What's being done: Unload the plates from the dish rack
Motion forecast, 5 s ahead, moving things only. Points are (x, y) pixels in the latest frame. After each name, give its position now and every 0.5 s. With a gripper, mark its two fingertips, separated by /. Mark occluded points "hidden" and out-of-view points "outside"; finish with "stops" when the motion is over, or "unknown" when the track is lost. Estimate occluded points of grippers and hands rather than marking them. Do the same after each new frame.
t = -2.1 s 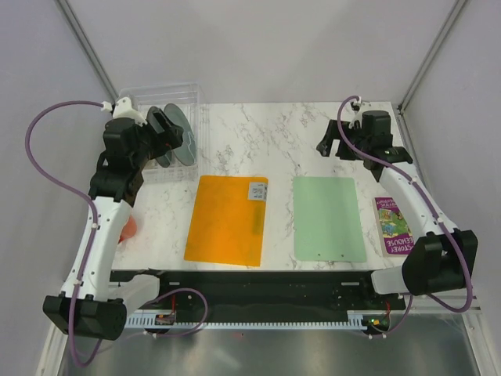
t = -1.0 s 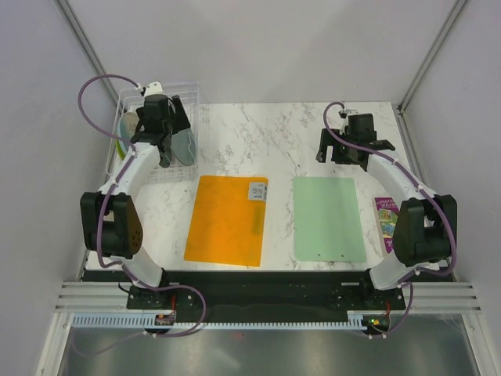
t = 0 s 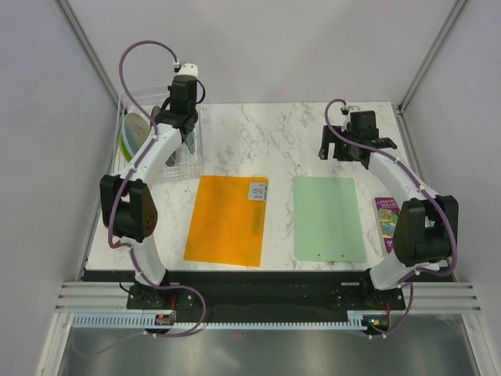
grey-green plate: (187, 125) (207, 112) (244, 126) (262, 137) (268, 141) (276, 142) (283, 131) (280, 131) (280, 135) stops
robot's left gripper: (180, 104)/(180, 104) (193, 87)/(194, 87) (232, 119)/(232, 119) (244, 121)/(244, 121) (249, 124)/(249, 124) (230, 126)/(242, 121) (193, 130)/(216, 128) (166, 135)/(193, 131) (153, 141)/(181, 137) (144, 145)/(170, 140) (148, 132)/(168, 129)
robot's right gripper: (320, 154)/(344, 155) (315, 145)/(338, 146) (287, 129)/(304, 131) (281, 135)/(295, 138) (280, 140)/(286, 142) (292, 142)/(292, 142) (297, 124)/(297, 124) (293, 133)/(294, 133) (293, 134)/(308, 143) (309, 130)/(330, 137) (309, 151)/(330, 157)

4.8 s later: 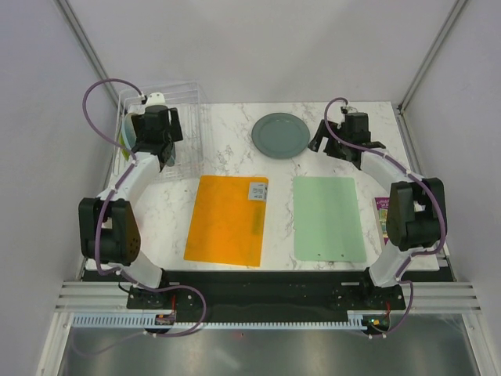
dark teal glossy plate: (163, 136) (166, 136) (174, 134) (179, 112) (231, 148) (244, 144) (247, 150) (262, 147) (281, 125) (280, 129) (281, 132)
robot's left gripper: (147, 134)/(171, 130) (153, 132)/(154, 132) (156, 126)/(157, 126) (159, 103)/(160, 103) (211, 146)/(211, 146) (224, 142)/(225, 142) (228, 150)/(228, 150) (214, 152)/(226, 144) (157, 130)/(184, 127) (144, 140)/(173, 136) (142, 141)/(171, 137)
robot's right gripper: (309, 146)/(330, 152) (310, 153)/(331, 159) (307, 156)/(328, 161) (296, 146)/(317, 149) (278, 140)/(294, 142) (275, 144)/(290, 146) (267, 149)/(272, 150) (278, 147)/(279, 147) (303, 120)/(303, 121) (295, 129)/(298, 132) (292, 130)/(308, 138)

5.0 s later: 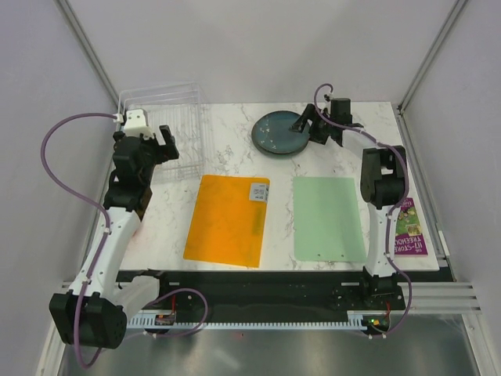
cream and blue plate with twig motif: (139, 139) (140, 140) (141, 140) (139, 139) hidden (139, 115) (199, 138) (232, 147) (240, 151) (269, 141) (283, 128)
robot's left gripper: (143, 141)/(172, 137) (130, 142)/(158, 136) (118, 142)/(143, 135) (133, 133)/(135, 132) (134, 132)/(137, 131) (125, 109)/(128, 109) (181, 127)/(184, 126) (210, 144)/(212, 143) (218, 151)/(219, 150) (207, 156)/(220, 153) (148, 149)/(177, 146)
robot's right gripper: (291, 129)/(306, 137) (308, 129)/(330, 135) (311, 148)/(332, 153) (311, 157)/(333, 162) (311, 158)/(332, 163) (312, 152)/(334, 156) (271, 142)/(290, 142) (261, 145)/(277, 148) (262, 148)/(263, 148) (277, 141)/(278, 141) (309, 125)/(310, 126)

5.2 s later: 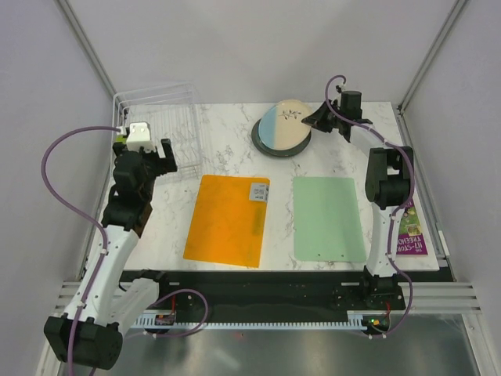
cream and blue plate with twig motif: (286, 125) (284, 129) (285, 132) stops
small lime green plate: (129, 151) (129, 151) (129, 151) (129, 151) (129, 151) (129, 151) (130, 151) (136, 143) (156, 117) (208, 135) (232, 147)
robot's left gripper: (139, 150)/(169, 148) (139, 153)/(169, 150) (136, 148)/(166, 145) (126, 139)/(156, 135) (101, 152)/(127, 144) (108, 152)/(133, 145) (122, 148)/(123, 148) (120, 145)/(120, 145) (127, 104)/(127, 104) (191, 138)/(191, 138) (213, 147)/(213, 147)
robot's right gripper: (304, 122)/(305, 123) (297, 129)/(307, 136) (290, 132)/(309, 137) (305, 138)/(327, 141) (310, 142)/(334, 146) (307, 154)/(329, 157) (305, 156)/(327, 159) (307, 158)/(329, 161) (310, 146)/(333, 149) (273, 140)/(291, 141) (250, 151)/(267, 151)

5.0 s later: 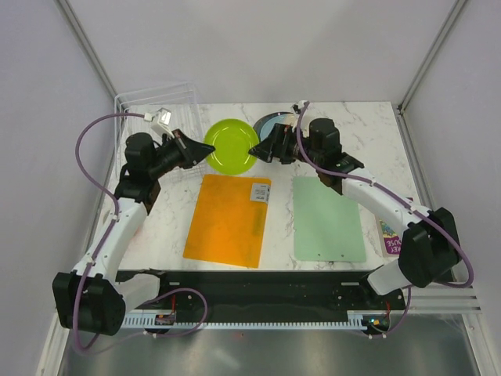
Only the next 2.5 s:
small lime green plate: (232, 146) (237, 153) (265, 129) (283, 132) stops
robot's left gripper: (213, 147)/(213, 147) (218, 156)/(219, 156) (181, 170)/(201, 167) (167, 175)/(189, 170) (168, 176)/(191, 172) (171, 174)/(196, 169)
robot's right gripper: (250, 151)/(266, 151) (251, 151)/(251, 151) (290, 116)/(290, 116) (296, 130)/(296, 130) (292, 127)/(311, 133) (309, 133)/(334, 135)

